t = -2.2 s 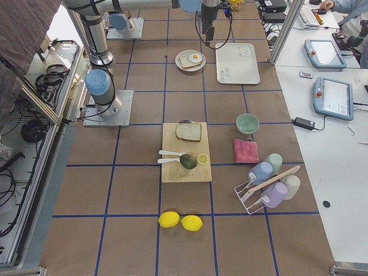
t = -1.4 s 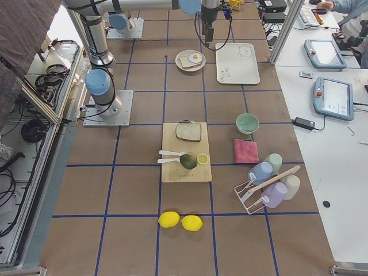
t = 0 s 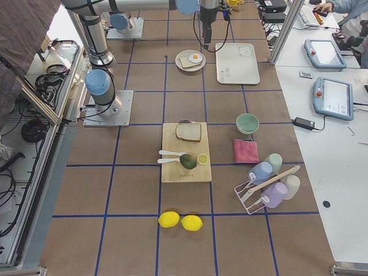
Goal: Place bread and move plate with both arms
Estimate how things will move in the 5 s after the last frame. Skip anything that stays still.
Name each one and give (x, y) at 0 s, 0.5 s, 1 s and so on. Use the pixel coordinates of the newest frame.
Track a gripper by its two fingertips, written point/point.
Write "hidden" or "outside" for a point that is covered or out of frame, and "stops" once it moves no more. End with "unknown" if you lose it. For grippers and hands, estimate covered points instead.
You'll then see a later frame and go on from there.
top bread slice: (189, 132) (189, 132) (189, 132) (189, 132) (189, 132) (189, 132) (189, 132) (189, 133) (189, 133) (192, 114) (196, 92)
robot's right gripper: (204, 39)/(206, 49) (203, 45)/(204, 55) (198, 82)/(198, 92) (193, 111)/(192, 120) (192, 119)/(193, 127) (191, 124)/(191, 130) (190, 124)/(190, 131) (190, 127)/(190, 129) (190, 127)/(190, 128) (188, 119)/(188, 119) (196, 92)/(196, 93)

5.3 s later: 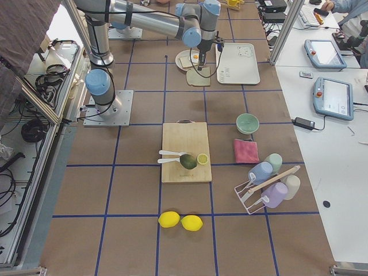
top bread slice: (198, 76) (196, 64) (194, 52) (195, 55) (195, 57) stops
robot's left gripper: outside outside outside outside outside outside outside outside/(194, 5) (197, 17)/(201, 23) (195, 34)/(198, 39) (191, 43)/(194, 49)
robot's right gripper: (199, 69)/(199, 70) (194, 46)/(194, 46) (193, 46)/(193, 46) (193, 49)/(193, 49) (192, 50)/(193, 51) (195, 42)/(197, 48) (198, 39)/(201, 48) (196, 30)/(198, 40) (201, 32)/(203, 43) (203, 36)/(206, 46) (205, 38)/(208, 48)

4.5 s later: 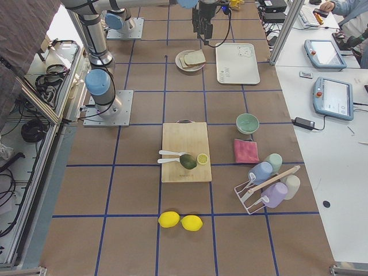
top bread slice: (194, 58) (194, 58) (194, 57) (195, 57) (199, 57) (204, 55) (212, 50) (227, 51) (239, 52) (240, 56) (240, 60)
round cream plate: (190, 60) (190, 60) (190, 60) (191, 60) (195, 59) (199, 57) (207, 52) (222, 53) (235, 54) (236, 59) (236, 64)
bottom bread slice with fried egg: (190, 61) (190, 61) (190, 60) (190, 60) (194, 60) (199, 57) (207, 53) (222, 54) (235, 55) (235, 59) (235, 63)
robot's left gripper: (195, 33)/(198, 39) (191, 43)/(194, 49) (186, 47)/(189, 53) (187, 51)/(188, 52) (192, 50)/(192, 50) (197, 46)/(197, 46) (205, 41)/(205, 41) (226, 38)/(226, 38) (233, 46)/(233, 47) (232, 49)/(233, 50) (229, 32)/(232, 37)

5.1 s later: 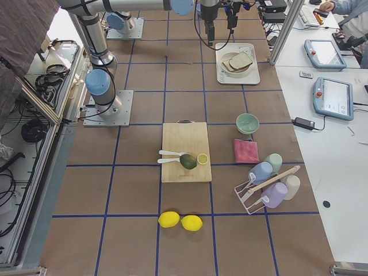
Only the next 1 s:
robot's left gripper: (228, 30)/(231, 34) (220, 6)/(223, 12) outside

